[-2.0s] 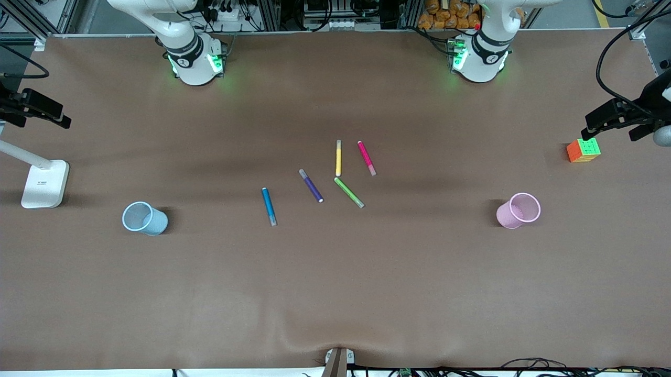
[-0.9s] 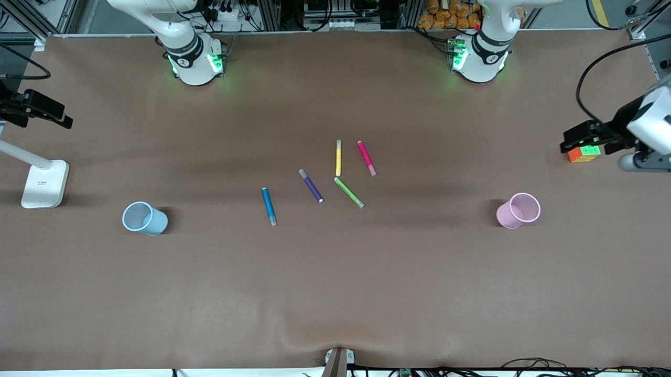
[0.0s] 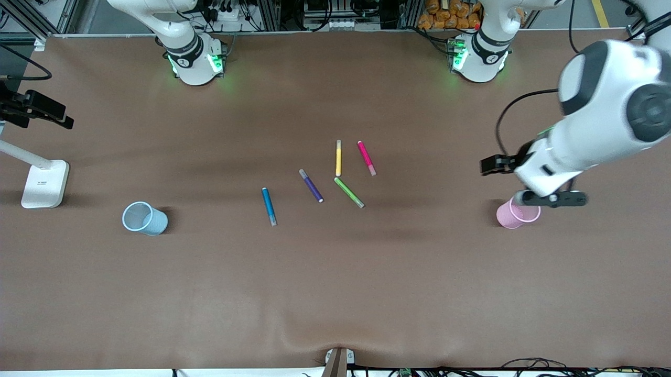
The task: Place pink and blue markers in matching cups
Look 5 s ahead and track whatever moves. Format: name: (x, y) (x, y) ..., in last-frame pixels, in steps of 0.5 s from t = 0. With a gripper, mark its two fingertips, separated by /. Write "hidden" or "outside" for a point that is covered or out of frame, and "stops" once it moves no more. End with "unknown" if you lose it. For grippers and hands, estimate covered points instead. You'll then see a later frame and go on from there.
pink marker: (367, 158) (367, 158) (367, 158) (367, 158) (367, 158) hidden hidden hidden (367, 163) (396, 169) (439, 178)
robot's left gripper: (484, 174)/(520, 174) (437, 185)/(470, 181) (394, 188)/(424, 179) (370, 181)/(396, 171) (368, 181)/(391, 169) (362, 179)/(380, 169) (364, 177)/(380, 168) (366, 177)/(375, 171) (374, 178)/(378, 176) (403, 186)/(407, 184) (447, 201)/(452, 199)
robot's right gripper: (29, 124)/(71, 125) (30, 124)/(71, 125) (30, 124)/(71, 125) (30, 124)/(71, 125) (30, 124)/(71, 125) (30, 124)/(71, 125) (39, 132)/(80, 130) (45, 184)/(83, 169) (114, 219)/(147, 200) (175, 231)/(205, 213) (234, 225)/(261, 211)

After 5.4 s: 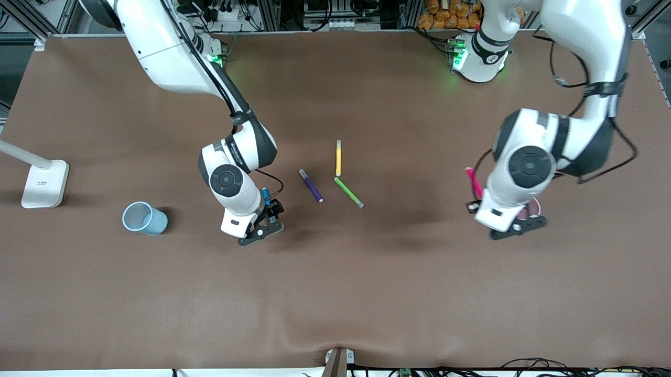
pink marker: (476, 186) (521, 201) hidden hidden hidden hidden hidden hidden (521, 212) stops
blue marker: (268, 206) hidden hidden hidden hidden hidden hidden (138, 231) (129, 227) (126, 222) (129, 218)
robot's left gripper: (486, 209)/(491, 207) (535, 221)/(541, 220) (559, 239)/(565, 238) (560, 241)/(566, 240) (547, 234)/(553, 233) (539, 229)/(545, 228) (537, 227)/(542, 225) (527, 228)/(552, 222) (528, 236)/(562, 227) (541, 248)/(580, 240) (554, 252)/(596, 246)
robot's right gripper: (249, 228)/(275, 216) (257, 226)/(283, 216) (260, 224)/(286, 214) (257, 223)/(282, 214) (263, 222)/(271, 219) (255, 224)/(260, 222) (203, 234)/(209, 231) (153, 242)/(159, 238) (134, 237)/(138, 232) (132, 230)/(136, 224) (128, 220)/(131, 214)

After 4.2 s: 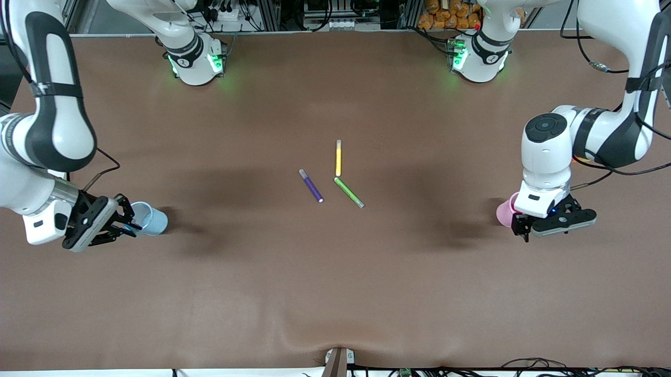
blue marker: (125, 225) (127, 221) (129, 217) (133, 215) (137, 215) (141, 215) (143, 218) stops
robot's left gripper: (530, 240)/(566, 231) (544, 250)/(584, 242) (555, 250)/(597, 244) (553, 231)/(593, 225) (550, 210)/(588, 204) (559, 201)/(599, 194) (559, 174)/(602, 173) (573, 149)/(613, 148) (568, 131)/(610, 131) (569, 136)/(610, 135) (566, 140)/(608, 140)
robot's right gripper: (135, 234)/(139, 229) (131, 227)/(134, 221) (128, 219)/(131, 213) (138, 221)/(140, 215) (141, 222)/(143, 216) (135, 229)/(141, 208) (119, 230)/(129, 198) (105, 218)/(117, 186) (88, 202)/(109, 173) (81, 184)/(110, 161) (75, 162)/(112, 150)

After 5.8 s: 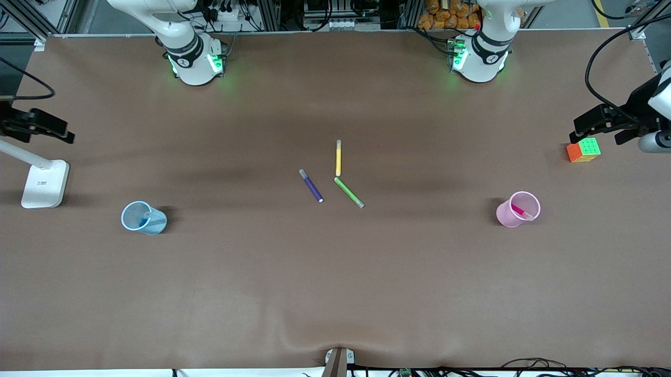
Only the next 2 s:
robot's left gripper: (575, 142)/(617, 142) (591, 142)/(633, 141) (583, 142)/(626, 141) stops

